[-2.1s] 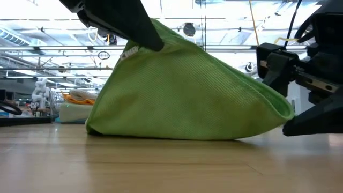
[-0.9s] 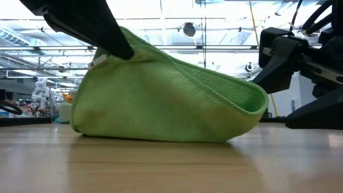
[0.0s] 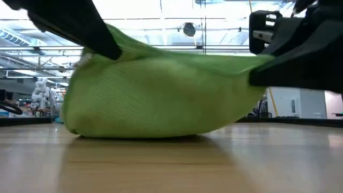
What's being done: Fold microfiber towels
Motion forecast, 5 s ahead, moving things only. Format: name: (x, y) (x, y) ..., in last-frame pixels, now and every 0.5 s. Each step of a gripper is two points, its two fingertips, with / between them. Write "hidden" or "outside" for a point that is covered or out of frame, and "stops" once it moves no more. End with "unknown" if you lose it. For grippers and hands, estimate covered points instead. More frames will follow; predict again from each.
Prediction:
green microfiber towel: (155, 90) (146, 88) (131, 108) (135, 119) (137, 124) (137, 125) (137, 126) (137, 126) (137, 126) (138, 126) (143, 123)
robot's left gripper: (119, 56)/(119, 56) (100, 34)/(101, 34) (102, 72)/(102, 72) (108, 104)/(109, 105) (106, 109)/(109, 112) (130, 63)/(138, 63) (111, 127)/(118, 129) (126, 75)/(130, 72) (112, 83)/(105, 83) (85, 133)/(73, 151) (93, 124)/(92, 125)
robot's right gripper: (245, 85)/(242, 84) (216, 51)/(216, 51) (184, 78)/(184, 78) (184, 101)/(184, 101) (183, 102)/(183, 102) (178, 87)/(174, 89) (180, 134)/(180, 134) (180, 94)/(178, 95) (230, 100)/(225, 102) (244, 97)/(240, 99) (211, 94)/(210, 94)

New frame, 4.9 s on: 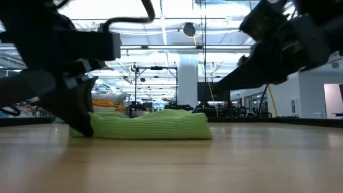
green microfiber towel: (141, 125) (147, 114) (147, 113) (143, 113) (139, 113) (134, 100) (129, 84) (123, 67) (113, 70) (107, 73) (107, 68)
robot's left gripper: (88, 134)/(88, 135) (106, 99)/(105, 99) (109, 97)/(108, 97) (117, 74)/(113, 77) (141, 112)/(142, 130) (130, 115)/(130, 116) (137, 71)/(137, 72) (137, 50)/(137, 50) (120, 62)/(120, 62) (113, 67)/(113, 67) (111, 60)/(111, 60)
robot's right gripper: (221, 86)/(219, 88) (163, 104)/(165, 100) (159, 114)/(160, 113) (155, 115)/(155, 115) (155, 115)/(155, 115) (158, 91)/(160, 91) (186, 67)/(187, 67) (191, 68)/(193, 69) (185, 72)/(188, 73) (157, 54)/(160, 57) (156, 57)/(159, 60)

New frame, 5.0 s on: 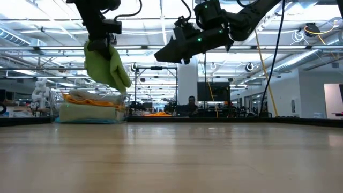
green microfiber towel: (107, 68) (110, 71) (115, 70) (136, 61) (165, 78) (163, 84) (161, 91) (158, 94) (160, 95) (163, 96) (165, 95)
robot's left gripper: (111, 60)/(111, 60) (109, 60)/(109, 60) (117, 65)/(117, 65) (136, 51)/(136, 51) (166, 73)/(166, 73) (175, 76)/(175, 76) (172, 77)/(173, 77) (153, 82)/(153, 81) (155, 85)/(155, 85) (147, 91)/(147, 91) (146, 90)/(146, 90)
robot's right gripper: (156, 57)/(159, 60) (149, 49)/(155, 56) (151, 59)/(156, 65) (170, 55)/(175, 58) (189, 49)/(195, 52) (178, 62)/(188, 65) (186, 79)/(193, 77) (195, 64)/(195, 64) (195, 75)/(195, 75) (197, 82)/(197, 82) (198, 82)/(198, 82)

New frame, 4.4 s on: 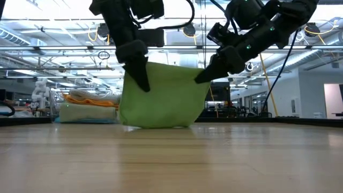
green microfiber towel: (162, 96) (165, 95) (167, 95) (169, 94) (164, 103) (160, 111) (156, 114) (155, 115) (151, 118) (144, 118) (143, 118)
robot's left gripper: (147, 91)/(147, 91) (146, 90)/(146, 90) (149, 86)/(150, 86) (146, 82)/(146, 81) (138, 106)/(138, 106) (118, 129)/(118, 129) (120, 115)/(120, 114) (113, 124)/(113, 124) (114, 126)/(115, 126) (108, 128)/(112, 128) (106, 127)/(111, 128)
robot's right gripper: (196, 81)/(196, 81) (197, 82)/(197, 82) (199, 83)/(199, 83) (212, 83)/(212, 83) (219, 92)/(219, 92) (204, 99)/(204, 100) (207, 109)/(207, 110) (207, 116)/(207, 117) (194, 113)/(194, 114) (186, 108)/(186, 112) (182, 90)/(182, 92)

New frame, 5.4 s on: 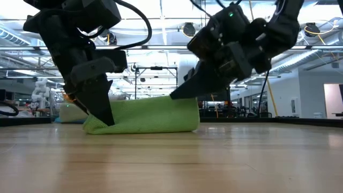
green microfiber towel: (143, 116) (132, 120) (128, 120) (128, 121) (127, 115) (125, 109) (124, 102) (119, 77) (112, 73) (100, 83) (92, 87)
robot's left gripper: (106, 127)/(110, 128) (107, 127)/(108, 127) (90, 90)/(91, 88) (118, 93)/(115, 101) (125, 122)/(122, 140) (122, 134)/(120, 141) (118, 105)/(118, 106) (117, 59)/(117, 59) (108, 67)/(108, 68) (98, 81)/(97, 82) (89, 86)/(87, 90)
robot's right gripper: (175, 95)/(174, 95) (159, 124)/(159, 124) (161, 134)/(161, 134) (162, 134)/(162, 134) (163, 134)/(163, 134) (163, 131)/(163, 131) (180, 97)/(180, 97) (205, 73)/(205, 73) stops

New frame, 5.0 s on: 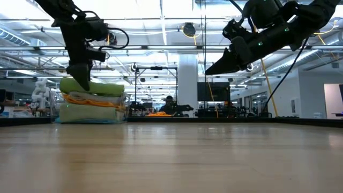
robot's left gripper: (89, 86)/(87, 90) (84, 83)/(87, 86) (99, 71)/(103, 70) (99, 96)/(99, 96) (100, 90)/(101, 91) (113, 89)/(113, 89) (111, 85)/(111, 85) (71, 79)/(72, 79) (73, 82)/(74, 83) (97, 48)/(98, 48) (109, 39)/(109, 38)
robot's right gripper: (207, 73)/(207, 73) (207, 73)/(207, 73) (207, 73)/(207, 73) (206, 73)/(207, 73) (207, 74)/(207, 74) (206, 73)/(207, 73) (207, 73)/(207, 74) (206, 72)/(206, 72) (207, 73)/(207, 73) (214, 58)/(214, 58) (235, 53)/(235, 53)

